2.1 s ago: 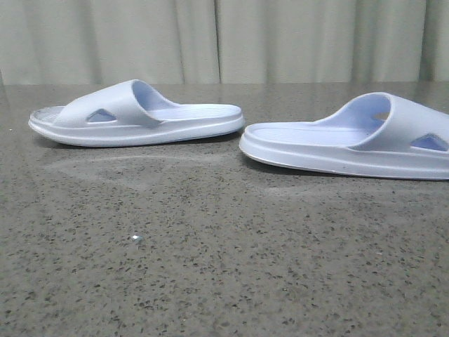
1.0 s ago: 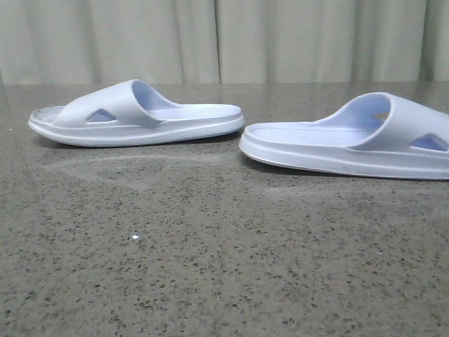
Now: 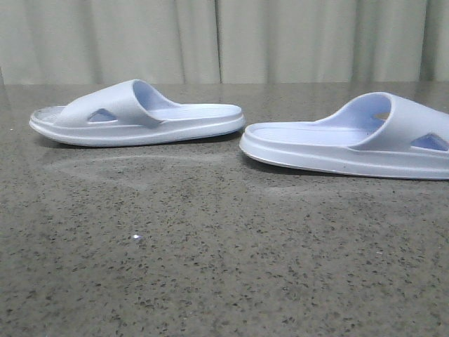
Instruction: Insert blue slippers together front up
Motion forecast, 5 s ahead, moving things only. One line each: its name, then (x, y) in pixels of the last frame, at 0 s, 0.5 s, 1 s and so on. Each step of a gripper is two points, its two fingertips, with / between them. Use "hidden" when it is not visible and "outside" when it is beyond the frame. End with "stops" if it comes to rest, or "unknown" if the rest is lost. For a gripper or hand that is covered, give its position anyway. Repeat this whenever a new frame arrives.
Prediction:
pale blue slipper: (134, 119) (134, 119) (134, 119) (134, 119) (134, 119) (134, 119) (134, 119) (134, 119) (135, 119) (137, 118) (136, 108)
pale blue slipper: (375, 143) (375, 143) (375, 143) (375, 143) (375, 143) (375, 143) (362, 142) (360, 142) (361, 142) (362, 142) (368, 112)
left gripper: outside outside outside outside outside (8, 96)/(0, 118) (16, 99)/(2, 120) (18, 95)/(2, 116) (38, 98)/(24, 119) (64, 104)/(51, 125) (66, 89)/(54, 104)

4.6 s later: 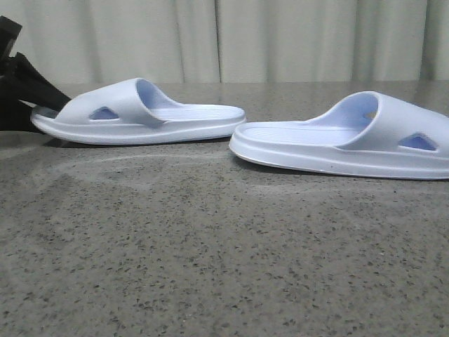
pale blue slipper: (137, 118) (136, 106) (135, 94) (136, 84) (138, 74) (154, 75) (172, 84) (180, 91) (184, 98) (183, 104) (182, 110)
pale blue slipper: (363, 142) (369, 104) (367, 72) (331, 66) (313, 64) (290, 68) (256, 76) (244, 80) (251, 79) (249, 81) (247, 83)
left gripper: (69, 105)/(56, 126) (65, 85)/(53, 99) (62, 65)/(51, 74) (65, 52)/(55, 61) (68, 40)/(58, 51) (87, 39)/(77, 51) (108, 47)/(99, 59) (115, 60)/(108, 71) (117, 68)/(109, 79) outside outside
right gripper: outside outside outside (405, 52)/(413, 65) (398, 57)/(406, 69) (370, 67)/(377, 78) (332, 77)/(338, 88) (312, 77)/(320, 93) (314, 67)/(326, 93) outside outside

